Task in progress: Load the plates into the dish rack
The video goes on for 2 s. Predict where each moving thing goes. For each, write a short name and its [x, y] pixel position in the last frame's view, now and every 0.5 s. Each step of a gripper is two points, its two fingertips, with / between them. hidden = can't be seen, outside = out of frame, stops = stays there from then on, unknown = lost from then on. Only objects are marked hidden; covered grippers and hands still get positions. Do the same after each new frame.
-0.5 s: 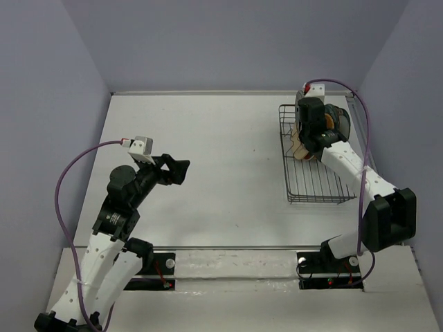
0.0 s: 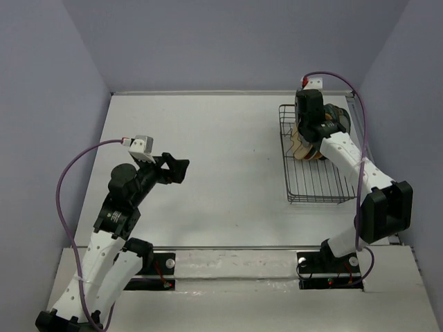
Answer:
grey patterned plate: [302, 120] [302, 127] [300, 131] stops
robot's left gripper: [166, 157]/[188, 160] [166, 157]/[188, 160] [167, 157]/[188, 160] [166, 157]/[187, 159] [158, 152]/[180, 154]
robot's right gripper: [312, 118]/[315, 118] [310, 120]/[313, 120] [302, 132]/[307, 132] [299, 111]/[322, 115] [286, 132]/[304, 129]

